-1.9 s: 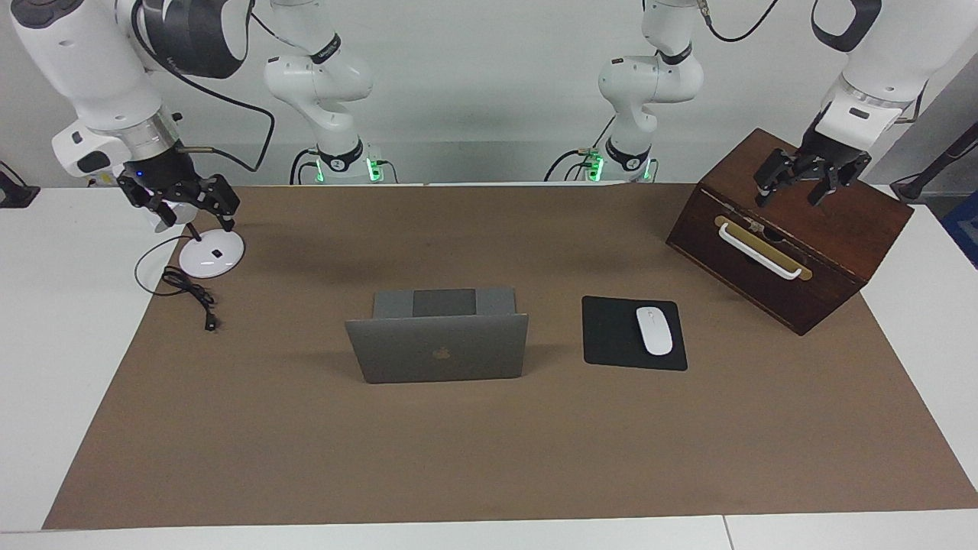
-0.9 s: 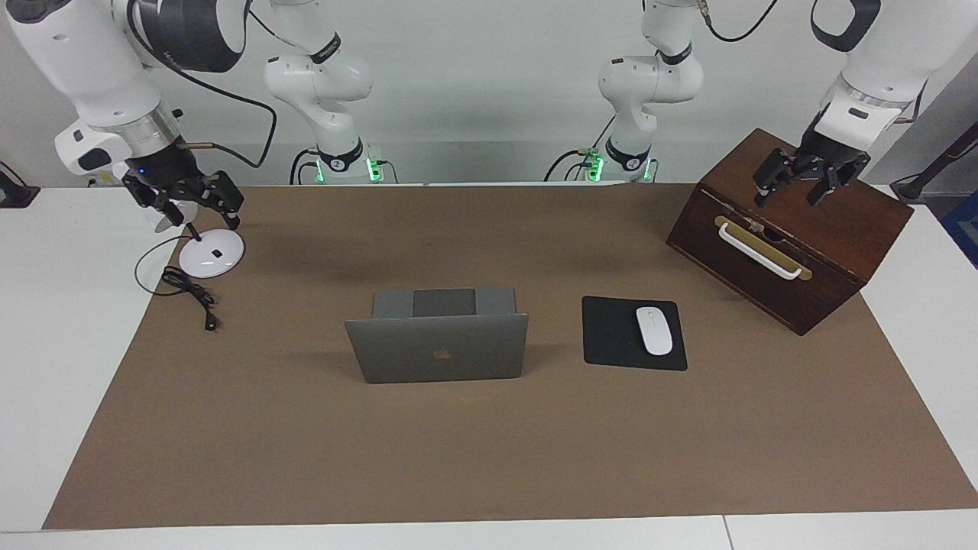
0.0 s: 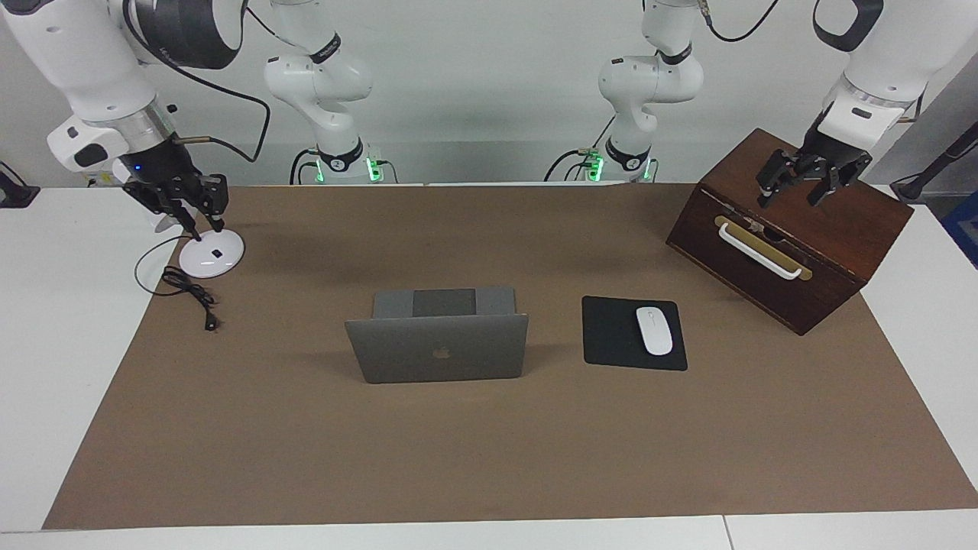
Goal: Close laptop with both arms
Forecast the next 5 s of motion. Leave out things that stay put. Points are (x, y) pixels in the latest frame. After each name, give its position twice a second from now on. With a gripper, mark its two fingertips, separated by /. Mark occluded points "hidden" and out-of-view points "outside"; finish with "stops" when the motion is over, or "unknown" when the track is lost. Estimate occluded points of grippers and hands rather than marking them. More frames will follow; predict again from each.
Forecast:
robot's left gripper: (765, 203)/(812, 201) (784, 209)/(790, 208) (796, 213)/(796, 213) (803, 235)/(803, 235) (761, 255)/(761, 255) (694, 255)/(694, 255) (644, 252)/(645, 252) (606, 253)/(606, 253) (565, 267)/(565, 268) (542, 279)/(543, 279) (520, 284)/(520, 284)
robot's right gripper: (191, 228)/(219, 229) (184, 257)/(184, 257) (223, 317)/(223, 317) (344, 316)/(345, 316) (411, 303)/(412, 303) (433, 300)/(434, 300) (437, 312)/(438, 312) (421, 324)/(422, 324) (405, 346)/(405, 345) (410, 345)/(411, 345) (419, 349)/(419, 349)

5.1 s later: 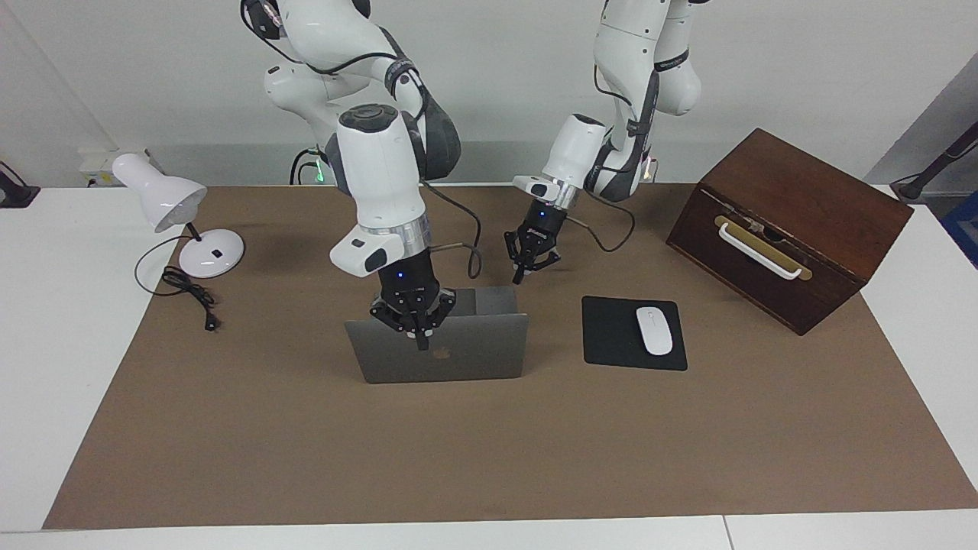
robot's left gripper: (516, 284)/(516, 284) (504, 292)/(505, 292) stops
robot's right gripper: (423, 348)/(423, 348) (429, 348)/(430, 348) (431, 342)/(431, 341) (438, 330)/(438, 330) (444, 319)/(445, 318) (447, 313)/(448, 313) (448, 309)/(448, 309) (446, 309)/(447, 309) (446, 309)/(447, 309) (439, 306)/(439, 306) (397, 304)/(397, 304)

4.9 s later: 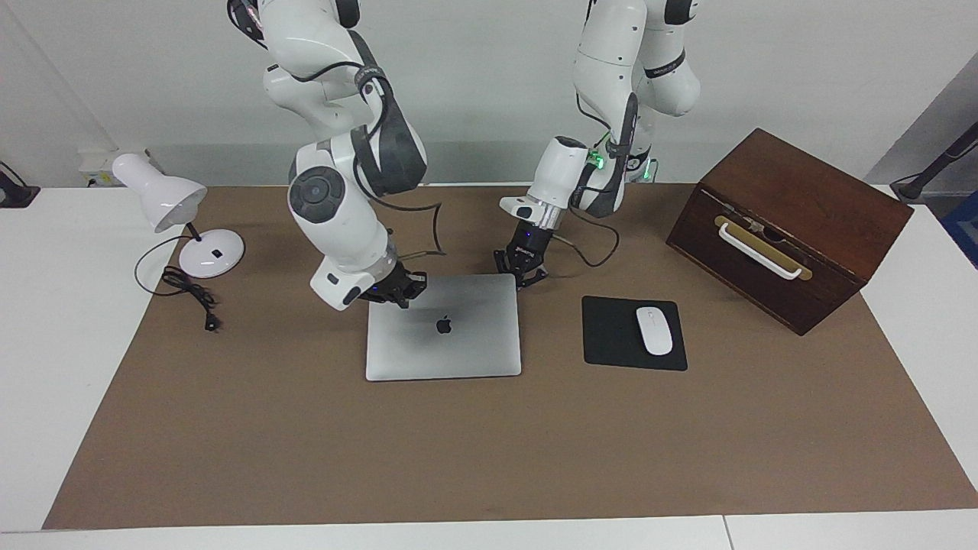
robot's left gripper: (506, 300)/(506, 300) (511, 298)/(511, 298) (512, 279)/(512, 279) (525, 240)/(526, 240) (590, 188)/(591, 188) (687, 152)/(688, 152) (760, 144)/(760, 144) (765, 145)/(788, 148) (768, 154)/(820, 159) (769, 193)/(820, 195) (765, 212)/(816, 213)
robot's right gripper: (405, 305)/(405, 305) (334, 273)/(335, 273) (245, 232)/(246, 232) (164, 203)/(199, 202) (146, 193)/(206, 196) (153, 200)/(211, 203) (162, 201)/(218, 204) stops

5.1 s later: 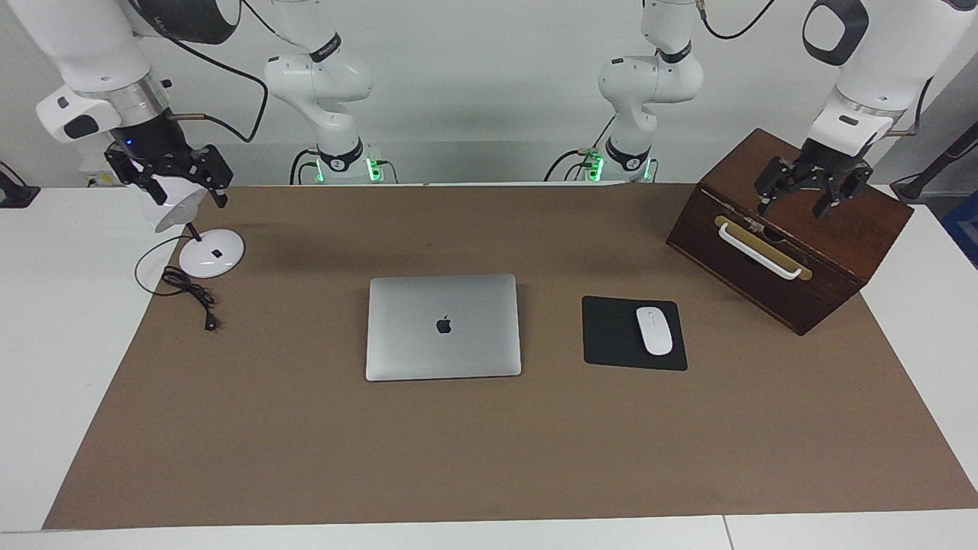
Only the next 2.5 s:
robot's left gripper: (765, 211)/(816, 213) (761, 209)/(812, 211) (773, 204)/(823, 201) (766, 204)/(815, 201) (759, 200)/(808, 197) (751, 193)/(799, 190)

